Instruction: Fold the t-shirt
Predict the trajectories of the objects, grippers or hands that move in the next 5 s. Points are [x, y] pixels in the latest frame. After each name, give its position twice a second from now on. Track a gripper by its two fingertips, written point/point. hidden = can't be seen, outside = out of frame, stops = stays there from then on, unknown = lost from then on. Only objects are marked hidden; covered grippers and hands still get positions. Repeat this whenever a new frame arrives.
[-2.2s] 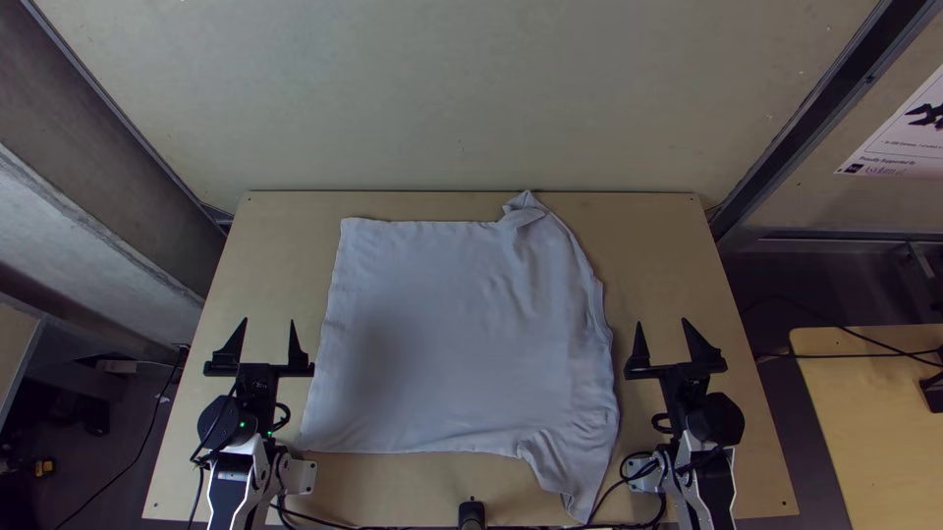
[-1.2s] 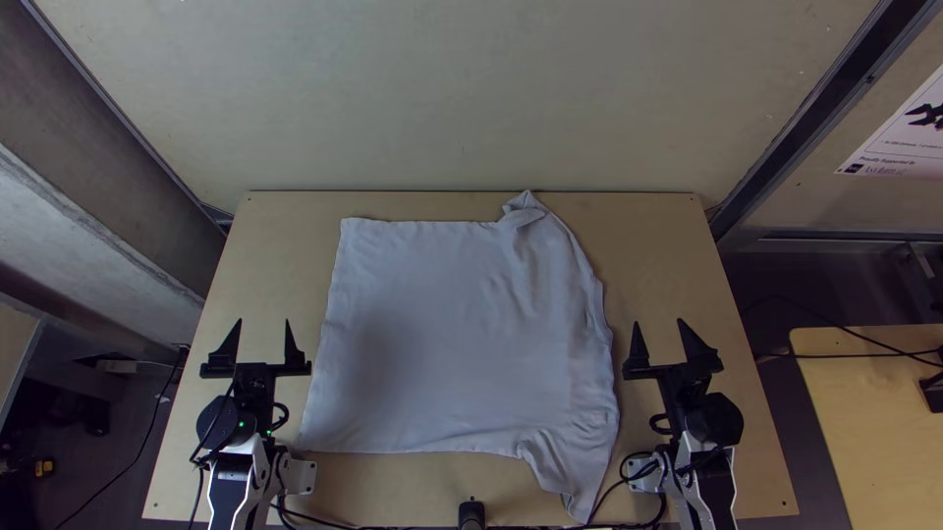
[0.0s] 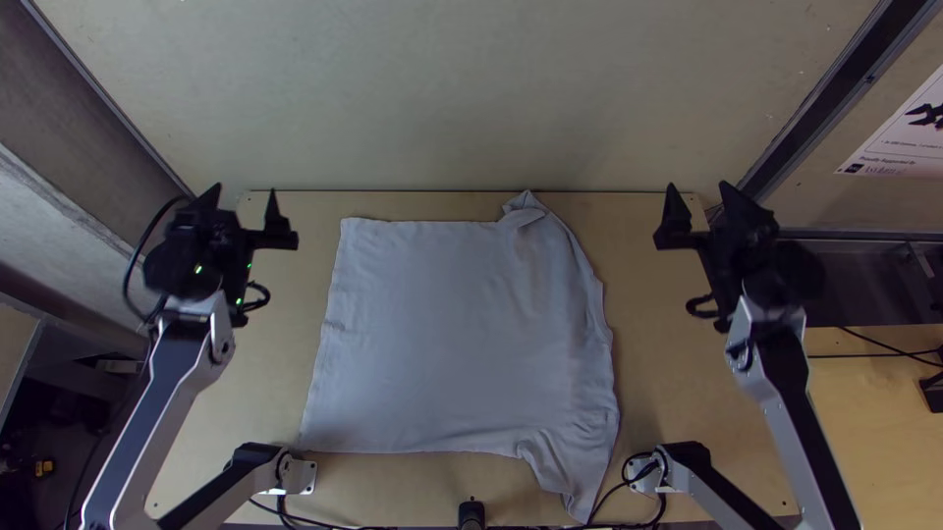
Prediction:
light grey t-shirt: [469, 343] [469, 343] [469, 343] [469, 343] [469, 343] [469, 343] [469, 343] [469, 343] [469, 343] [474, 325] [477, 323]
robot's left gripper: [219, 179]/[280, 186] [274, 162]/[323, 171] [309, 180]/[349, 185] [322, 212]/[357, 214] [328, 218]/[362, 221] [328, 220]/[363, 223] [326, 221]/[361, 223] [326, 219]/[361, 221] [325, 217]/[360, 219] [326, 202]/[362, 202] [326, 208]/[361, 203]
robot's right gripper: [663, 180]/[719, 179] [634, 144]/[682, 146] [608, 154]/[648, 160] [599, 165]/[635, 174] [592, 165]/[628, 174] [566, 195]/[600, 201] [551, 210]/[583, 213] [539, 224]/[572, 222] [539, 222]/[572, 220] [566, 198]/[599, 201] [577, 196]/[611, 199]

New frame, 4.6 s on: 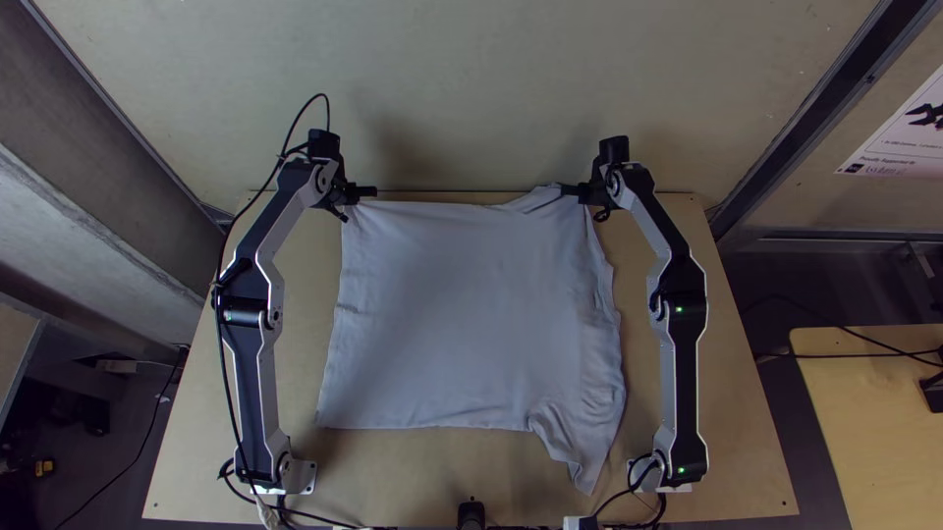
light grey t-shirt: [476, 321] [477, 323] [477, 331] [477, 341] stops
robot's left gripper: [327, 196]/[363, 195] [323, 210]/[358, 204] [313, 218]/[350, 211] [312, 260]/[349, 255] [318, 284]/[353, 279] [310, 278]/[346, 274] [289, 320]/[329, 320] [285, 389]/[325, 399] [288, 405]/[326, 421] [297, 408]/[333, 426] [306, 393]/[341, 413]
robot's right gripper: [568, 194]/[600, 197] [581, 197]/[616, 200] [590, 226]/[628, 228] [594, 266]/[632, 267] [592, 295]/[629, 296] [612, 291]/[653, 294] [621, 317]/[667, 318] [612, 352]/[658, 352] [607, 382]/[653, 380] [608, 401]/[652, 400] [600, 433]/[643, 430]

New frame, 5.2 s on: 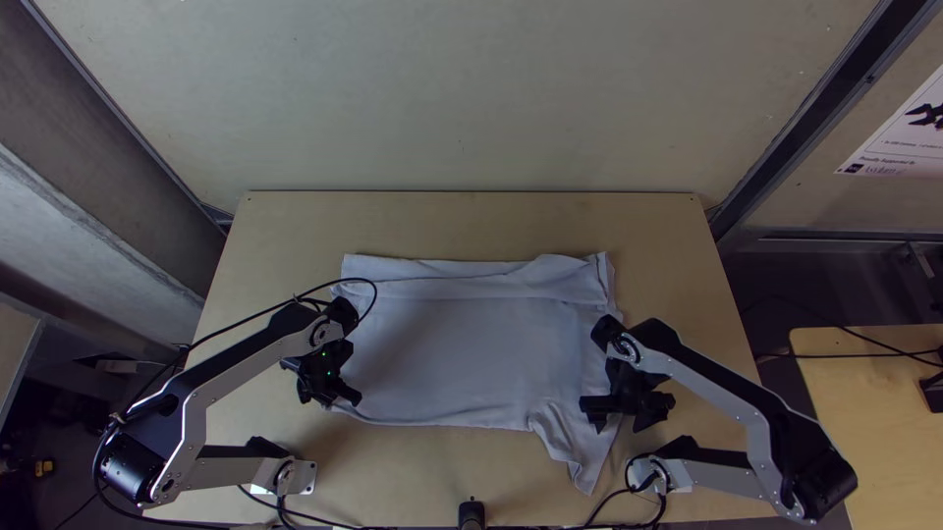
light grey t-shirt: [477, 347] [479, 346] [481, 341] [482, 322] [480, 306] [480, 298] [484, 296] [488, 294] [490, 293] [492, 293] [467, 291]
robot's left gripper: [307, 395]/[343, 414] [308, 395]/[343, 414] [304, 375]/[341, 389] [304, 342]/[343, 355] [309, 298]/[340, 306] [324, 272]/[353, 279] [326, 267]/[360, 272] [318, 277]/[344, 266] [325, 295]/[345, 282] [364, 289]/[386, 279] [388, 283]/[418, 283]
robot's right gripper: [593, 432]/[635, 429] [582, 434]/[623, 429] [590, 405]/[632, 405] [598, 357]/[640, 360] [590, 316]/[630, 319] [585, 280]/[622, 284] [593, 276]/[629, 279] [633, 247]/[677, 249] [652, 217]/[701, 224] [653, 222]/[702, 229] [651, 239]/[699, 247]

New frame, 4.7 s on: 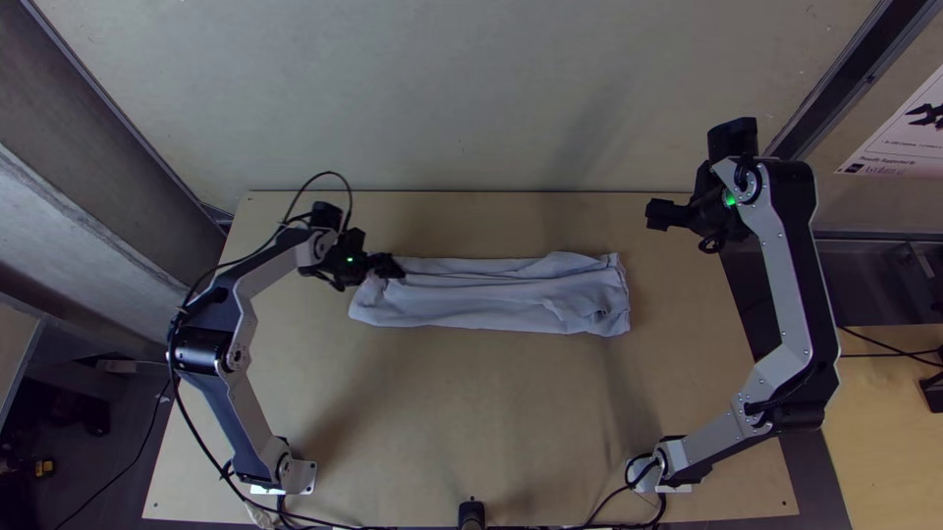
light grey t-shirt: [492, 293] [449, 289] [407, 286] [356, 283] [372, 282] [398, 281] [412, 281] stops
robot's left gripper: [380, 285]/[406, 280] [386, 283]/[417, 284] [295, 277]/[330, 277] [223, 264]/[264, 277] [290, 235]/[328, 260] [368, 248]/[402, 271] [448, 243]/[486, 240] [439, 235]/[476, 231] [324, 166]/[372, 168] [215, 182]/[273, 184] [189, 253]/[253, 254]
robot's right gripper: [652, 225]/[701, 232] [649, 248]/[697, 256] [640, 247]/[687, 256] [637, 254]/[683, 264] [645, 267]/[691, 278] [653, 283]/[700, 296] [634, 309]/[680, 318] [636, 294]/[682, 303] [676, 203]/[730, 208] [735, 179]/[804, 184] [743, 259]/[813, 262]

